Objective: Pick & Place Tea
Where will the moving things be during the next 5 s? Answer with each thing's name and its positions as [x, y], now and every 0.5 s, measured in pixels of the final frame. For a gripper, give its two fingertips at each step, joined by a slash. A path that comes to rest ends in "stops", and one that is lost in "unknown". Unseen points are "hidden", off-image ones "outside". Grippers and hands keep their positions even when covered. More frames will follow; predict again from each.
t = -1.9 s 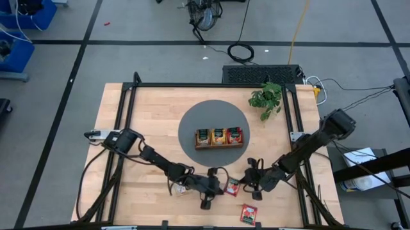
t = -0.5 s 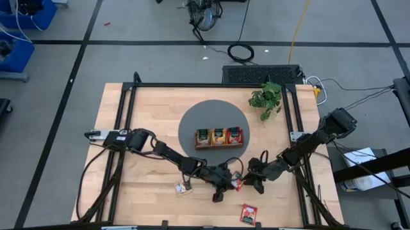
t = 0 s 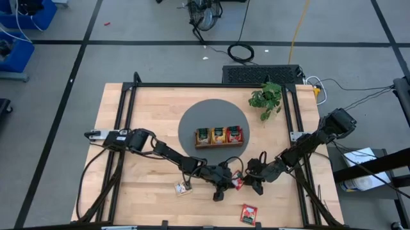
red tea packet: [238, 180] [236, 178] [233, 176] [229, 174] [229, 174] [231, 174] [232, 174] [233, 175] [233, 176] [233, 177] [233, 164]
robot's left gripper: [231, 187]/[231, 188] [230, 188]/[230, 189] [231, 189]/[231, 190] [229, 191]/[228, 191] [227, 180]/[227, 180] [226, 179]/[226, 180] [227, 179]/[227, 179] [227, 179]/[227, 179] [227, 179]/[227, 180] [225, 179]/[225, 182] [218, 185]/[218, 188]
robot's right gripper: [246, 182]/[246, 178] [248, 179]/[248, 175] [250, 174]/[251, 171] [249, 173]/[250, 169] [244, 174]/[244, 170] [239, 170]/[239, 166] [236, 169]/[237, 166] [239, 174]/[239, 171] [239, 172]/[239, 172] [238, 170]/[238, 170] [233, 166]/[233, 166]

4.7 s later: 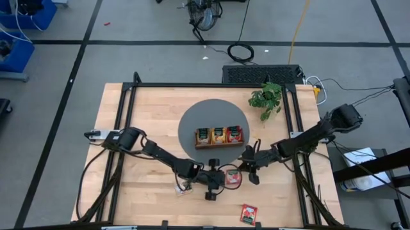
red tea packet: [233, 177] [233, 155] [234, 134] stops
beige tea packet: [183, 187] hidden hidden hidden hidden [183, 187] [183, 187] [183, 187] [188, 183] [201, 176] [200, 175]
robot's left gripper: [224, 181]/[224, 184] [217, 188]/[216, 191] [217, 187]/[216, 190] [217, 187]/[216, 190] [215, 185]/[215, 188] [193, 196]/[193, 199] [187, 193]/[187, 197] [180, 188]/[181, 192] [190, 186]/[190, 189] [207, 178]/[207, 182] [193, 170]/[194, 173]
robot's right gripper: [236, 170]/[236, 170] [236, 151]/[236, 151] [239, 132]/[239, 132] [240, 133]/[240, 133] [236, 137]/[238, 130] [239, 144]/[239, 136] [235, 149]/[235, 149] [229, 134]/[229, 133] [230, 174]/[229, 171] [225, 179]/[225, 176] [215, 185]/[215, 184]

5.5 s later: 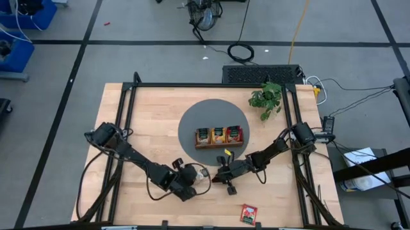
red tea packet: [234, 134] [234, 134] [235, 138] [235, 140] [235, 137] [236, 133] [235, 130] [235, 127] stops
beige tea packet: [201, 175] [205, 175] [206, 176] [205, 175] [204, 171] [203, 168] [202, 167] [203, 166] [204, 165] [205, 166] [206, 167]
robot's left gripper: [194, 175]/[195, 177] [201, 181]/[202, 184] [201, 180]/[201, 183] [200, 180]/[201, 183] [199, 183]/[200, 186] [195, 178]/[195, 181] [191, 160]/[192, 163] [196, 165]/[197, 168] [197, 166]/[199, 169] [192, 161]/[193, 163] [197, 165]/[199, 167]
robot's right gripper: [211, 181]/[211, 180] [210, 177]/[210, 177] [214, 188]/[213, 186] [215, 187]/[215, 181] [216, 182]/[217, 177] [215, 175]/[216, 169] [215, 174]/[216, 168] [214, 170]/[215, 164] stops

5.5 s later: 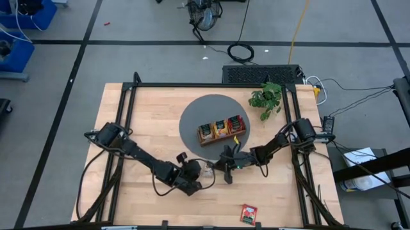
beige tea packet: [208, 169] [211, 164] [217, 139] [207, 139] [206, 133] stops
robot's left gripper: [200, 167]/[201, 169] [198, 169]/[199, 172] [195, 164]/[196, 167] [188, 165]/[190, 168] [187, 164]/[189, 166] [187, 164]/[189, 167] [188, 162]/[190, 165] [189, 160]/[190, 162] [189, 159]/[191, 161] [194, 149]/[195, 152] [196, 143]/[198, 145]
robot's right gripper: [212, 167]/[212, 166] [212, 167]/[212, 167] [220, 136]/[220, 136] [212, 135]/[212, 135] [211, 132]/[211, 132] [209, 134]/[209, 131] [208, 130]/[208, 124] [208, 131]/[209, 124] [225, 127]/[226, 122] [247, 123]/[247, 123] [253, 122]/[253, 122]

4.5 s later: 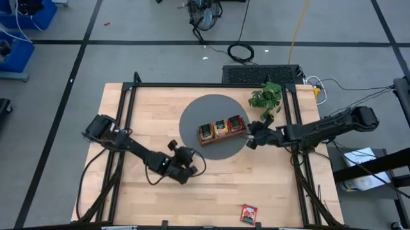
red tea packet: [235, 123] [235, 123] [235, 123] [234, 124] [233, 127] [232, 129] [231, 130] stops
wooden tea organizer: [221, 130] [221, 130] [221, 130] [221, 131] [219, 132] [217, 133] [216, 135] stops
robot's left gripper: [194, 149]/[195, 152] [196, 143]/[198, 145] [196, 142]/[198, 144] [196, 140]/[198, 142] [193, 137]/[195, 139] [192, 137]/[194, 139] [190, 141]/[192, 143] [190, 144]/[192, 146] [189, 143]/[190, 145] [188, 152]/[189, 155] [203, 184]/[203, 187]
robot's right gripper: [247, 123]/[247, 123] [253, 122]/[253, 122] [249, 124]/[249, 124] [243, 129]/[243, 129] [240, 138]/[240, 138] [239, 139]/[239, 139] [238, 140]/[238, 140] [241, 140]/[241, 140] [242, 141]/[242, 141] [241, 148]/[241, 148] [250, 182]/[250, 182]

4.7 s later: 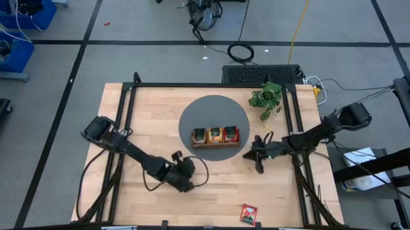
red tea packet: [249, 215] [247, 214] [244, 213] [229, 191] [224, 173] [233, 180] [236, 182] [235, 183] [233, 187] stops
robot's left gripper: [194, 166]/[195, 169] [204, 184]/[203, 188] [204, 182]/[204, 186] [206, 184]/[206, 187] [220, 193]/[219, 196] [223, 181]/[223, 184] [223, 183]/[223, 186] [224, 185]/[224, 188] [224, 177]/[224, 180] [223, 192]/[223, 195] [224, 182]/[225, 185]
robot's right gripper: [241, 156]/[241, 156] [254, 198]/[254, 198] [251, 212]/[251, 212] [233, 187]/[233, 187] [231, 172]/[231, 172] [233, 189]/[233, 189] [237, 195]/[237, 195] [244, 178]/[244, 178] [241, 186]/[241, 186] [241, 188]/[241, 188] [241, 193]/[241, 193]

